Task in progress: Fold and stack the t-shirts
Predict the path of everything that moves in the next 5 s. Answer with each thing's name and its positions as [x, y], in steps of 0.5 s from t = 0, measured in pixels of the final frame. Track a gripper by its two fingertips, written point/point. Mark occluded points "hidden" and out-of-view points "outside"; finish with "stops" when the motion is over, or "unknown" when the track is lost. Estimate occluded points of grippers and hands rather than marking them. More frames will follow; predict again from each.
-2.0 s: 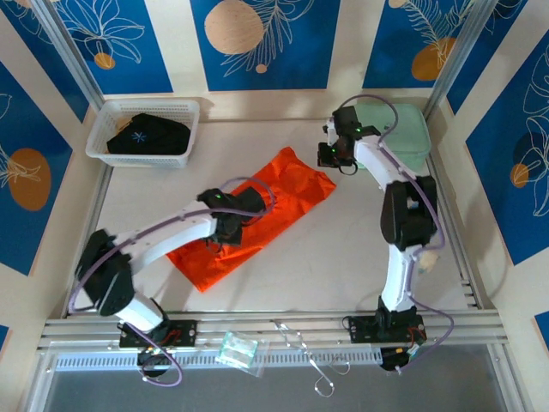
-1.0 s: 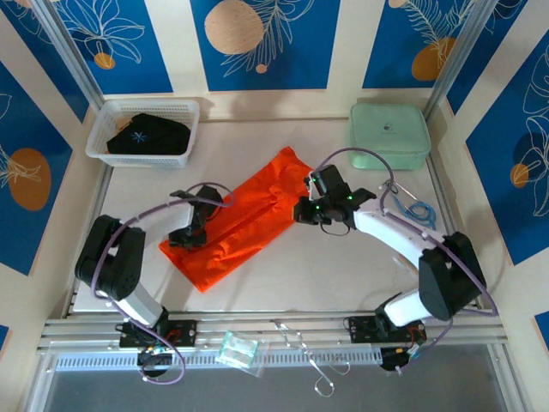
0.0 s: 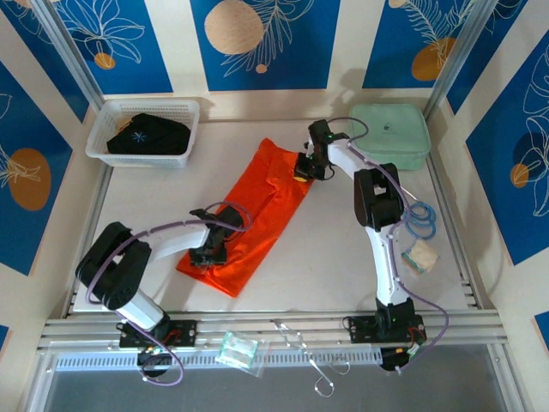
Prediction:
orange t-shirt: [249, 219] [263, 215] [266, 214] stops
robot's left gripper: [200, 262]/[213, 262] [234, 267]/[258, 264] [232, 241]/[256, 239] [236, 266]/[249, 265] [249, 265]/[263, 263] [228, 184]/[261, 193] [239, 188]/[257, 217] [241, 255]/[234, 283] [243, 265]/[234, 290] [245, 269]/[236, 292] [243, 265]/[236, 285]
robot's right gripper: [298, 178]/[298, 179] [292, 160]/[292, 161] [304, 163]/[305, 163] [291, 218]/[291, 218] [297, 207]/[298, 207] [302, 177]/[316, 171] [310, 222]/[330, 203] [311, 292]/[314, 263] [305, 284]/[307, 256] [299, 282]/[301, 257] [300, 283]/[301, 265]

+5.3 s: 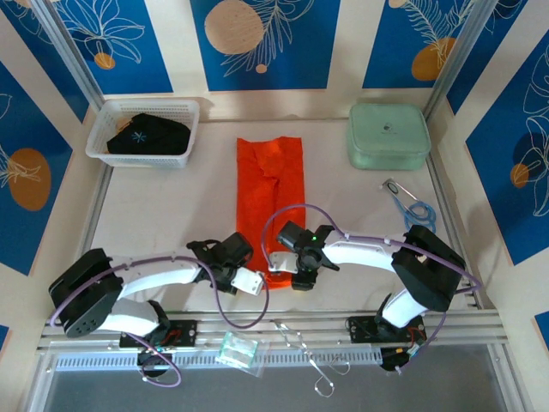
orange t-shirt: [270, 213] [267, 214] [267, 205] [269, 194] [269, 189] stops
robot's left gripper: [241, 269]/[236, 284] [236, 280]/[236, 281] [237, 258]/[237, 258] [237, 216]/[237, 217] [241, 201]/[241, 202] [240, 179]/[241, 195] [225, 140]/[234, 163] [244, 206]/[236, 230] [248, 226]/[237, 247] [253, 222]/[243, 241] [248, 229]/[242, 241]
robot's right gripper: [300, 282]/[301, 267] [299, 274]/[299, 274] [300, 258]/[301, 257] [302, 211]/[302, 210] [302, 199]/[302, 198] [296, 197]/[305, 188] [297, 172]/[309, 160] [297, 227]/[301, 206] [298, 243]/[299, 224] [297, 238]/[299, 220] [296, 229]/[297, 223]

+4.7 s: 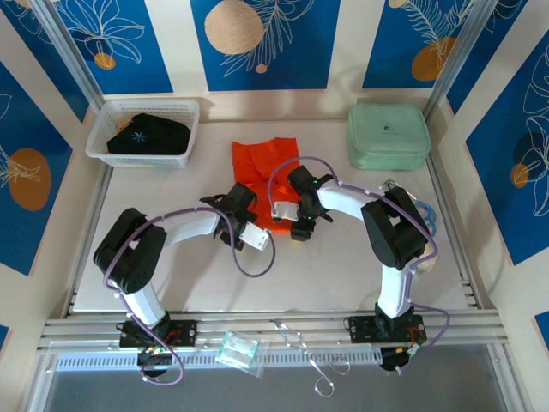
orange t-shirt: [269, 187] [271, 186] [274, 193] [274, 212] [269, 244] [273, 240] [272, 235] [272, 229] [271, 225] stops
robot's left gripper: [251, 224]/[242, 242] [246, 233]/[245, 235] [242, 230]/[242, 230] [240, 237]/[240, 238] [230, 242]/[230, 243] [242, 217]/[242, 217] [242, 206]/[242, 206] [243, 208]/[242, 210] [234, 164]/[236, 183] [178, 152]/[201, 162] [216, 223]/[233, 225]
robot's right gripper: [298, 236]/[298, 221] [295, 228]/[296, 225] [295, 237]/[295, 236] [296, 253]/[296, 252] [298, 259]/[298, 259] [306, 227]/[306, 227] [299, 208]/[299, 208] [296, 210]/[296, 209] [294, 194]/[313, 176] [312, 173]/[338, 169] [310, 215]/[329, 221]

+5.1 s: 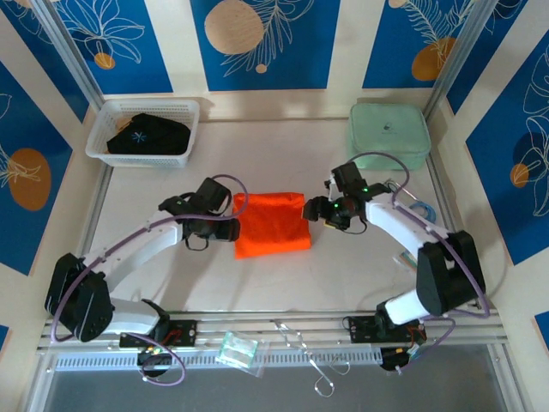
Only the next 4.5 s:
orange t-shirt: [271, 225] [271, 225] [271, 218] [275, 177] [274, 150] stops
robot's left gripper: [216, 229]/[233, 231] [227, 233]/[242, 233] [241, 228]/[242, 228] [248, 182]/[249, 182] [247, 157]/[247, 157] [238, 146]/[255, 149] [204, 76]/[238, 84] [166, 148]/[201, 153] [156, 197]/[189, 199] [160, 203]/[191, 205]
robot's right gripper: [307, 217]/[325, 222] [297, 228]/[308, 230] [298, 224]/[299, 224] [300, 180]/[300, 180] [301, 157]/[301, 157] [295, 148]/[311, 152] [304, 111]/[333, 113] [344, 163]/[376, 162] [345, 210]/[373, 206] [343, 206]/[371, 200]

